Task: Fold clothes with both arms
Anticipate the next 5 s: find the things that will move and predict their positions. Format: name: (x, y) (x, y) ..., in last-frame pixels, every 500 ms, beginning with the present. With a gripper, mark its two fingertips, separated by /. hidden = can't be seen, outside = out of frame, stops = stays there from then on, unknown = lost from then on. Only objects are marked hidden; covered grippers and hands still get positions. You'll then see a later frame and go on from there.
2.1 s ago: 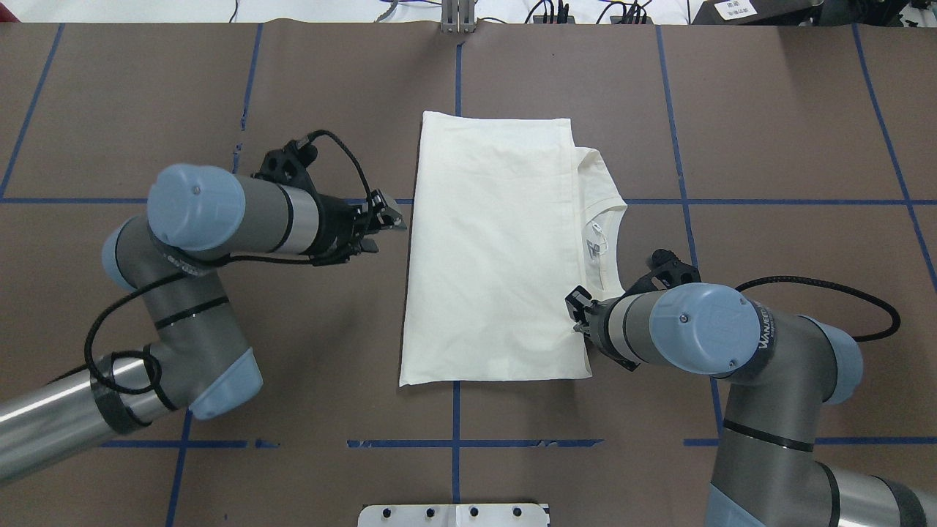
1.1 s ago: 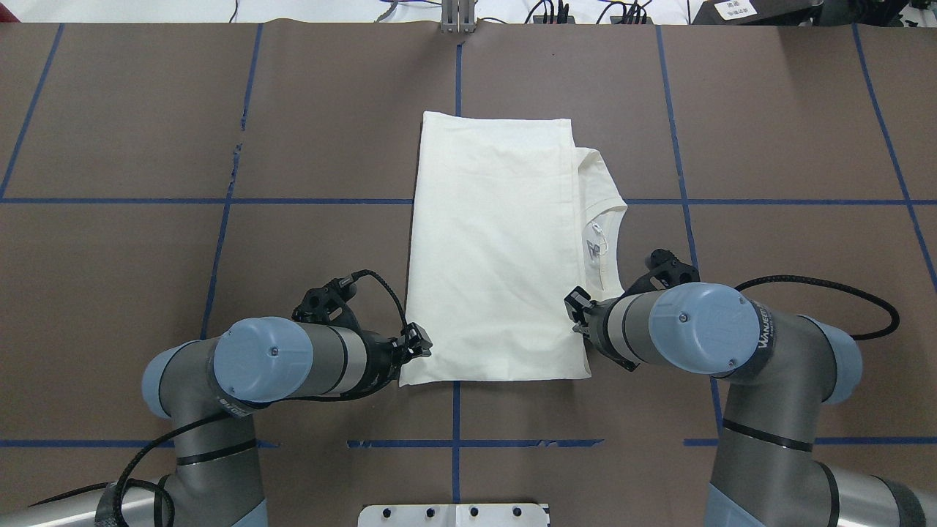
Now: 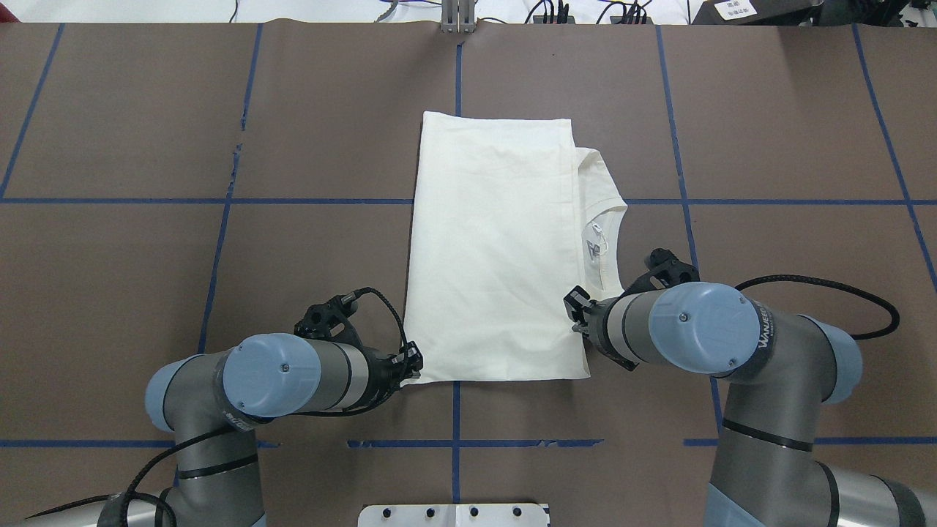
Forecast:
white T-shirt: (504, 249) (502, 254) (496, 281) (492, 274) (489, 262) (487, 243) (485, 227) stops
robot's left gripper: (399, 385)/(422, 369) (418, 377)/(419, 376) (420, 402)/(422, 401) (423, 348)/(425, 346) (395, 219)/(397, 217) (399, 159)/(401, 158) (382, 103)/(397, 94) (365, 110)/(389, 95) (374, 140)/(391, 130) (368, 146)/(386, 135) (354, 151)/(371, 140)
robot's right gripper: (578, 327)/(582, 331) (578, 328)/(582, 332) (569, 354)/(573, 358) (576, 333)/(580, 338) (556, 243)/(560, 248) (546, 205)/(549, 209) (550, 134)/(573, 150) (544, 103)/(590, 134) (521, 143)/(562, 167) (504, 166)/(549, 191) (508, 170)/(548, 196)

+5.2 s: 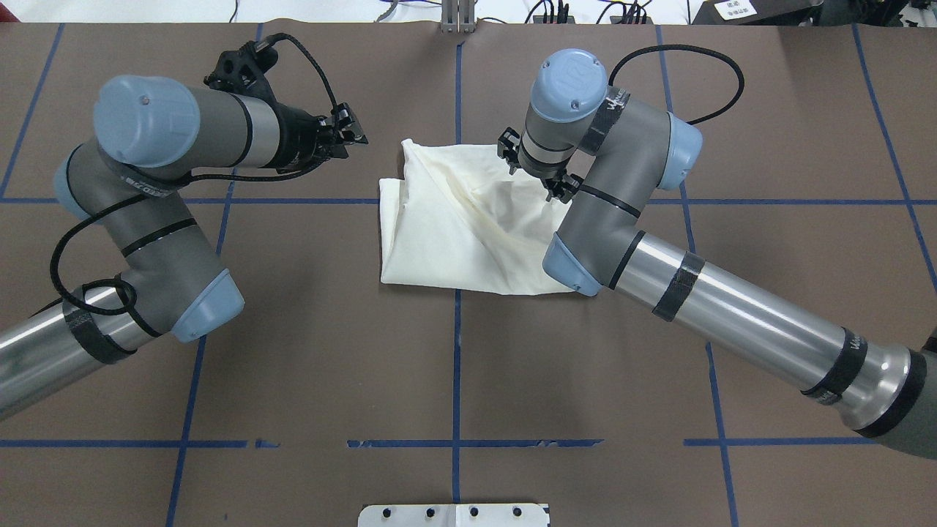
white T-shirt: (485, 222) (485, 222) (488, 219) (498, 209) (506, 204) stops
robot's left gripper: (349, 152)/(366, 140) (345, 152)/(363, 139) (346, 152)/(364, 139) (346, 153)/(365, 140) (348, 161)/(367, 147) (369, 193)/(386, 182) (383, 194)/(383, 193) (387, 191)/(387, 191) (388, 187)/(388, 187) (388, 187)/(388, 187) (396, 193)/(396, 193)
robot's right gripper: (516, 172)/(552, 197) (539, 179)/(550, 186) (551, 170)/(551, 170) (573, 147)/(573, 147) (582, 149)/(584, 150) (574, 136)/(588, 144) (580, 134)/(583, 136) (559, 125)/(595, 150) (554, 139)/(587, 162) (555, 163)/(571, 173) (564, 166)/(565, 167)

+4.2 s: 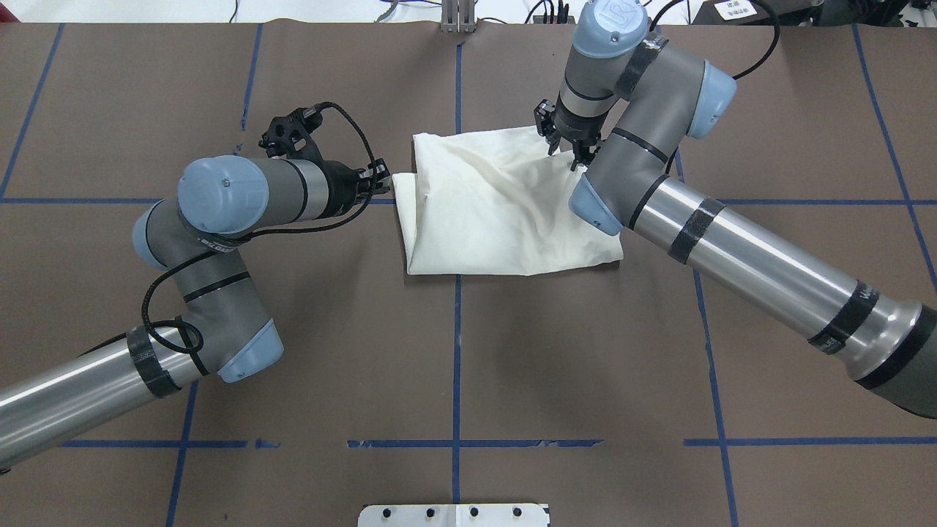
robot's left gripper: (388, 187)/(388, 187) (389, 189)/(389, 189) (409, 201)/(409, 201) (415, 210)/(415, 210) (436, 226)/(436, 226) (451, 262)/(452, 262) (476, 309)/(476, 308) (471, 267)/(471, 267) (457, 240)/(457, 240) (454, 242)/(454, 242) (442, 248)/(442, 248)
robot's right gripper: (555, 154)/(575, 168) (564, 168)/(565, 169) (563, 163)/(564, 164) (562, 160)/(563, 161) (560, 157)/(561, 158) (560, 157)/(561, 158) (559, 157)/(560, 158) (556, 153)/(557, 154) (558, 126)/(585, 144) (568, 113)/(612, 142) (576, 109)/(620, 138)

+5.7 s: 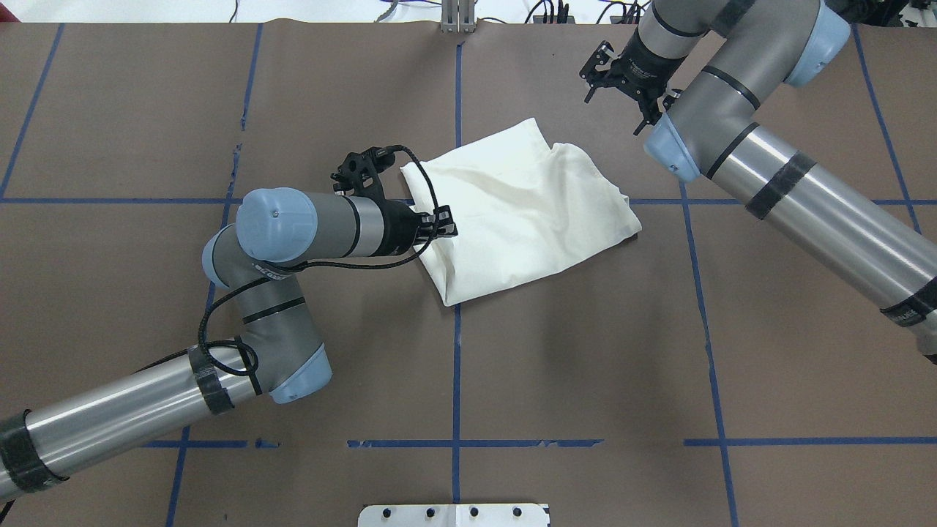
white T-shirt: (515, 212) (505, 216) (495, 220) stops
robot's left gripper: (456, 232)/(456, 232) (459, 229)/(459, 229) (431, 242)/(432, 242) (417, 249)/(417, 249) (357, 228)/(357, 228) (192, 185)/(193, 185) (26, 120)/(28, 120) outside outside outside outside
robot's right gripper: (590, 103)/(635, 132) (594, 103)/(639, 131) (594, 100)/(639, 129) (603, 102)/(648, 132) (681, 110)/(731, 136) (831, 133)/(886, 143) (930, 165)/outside outside outside outside outside

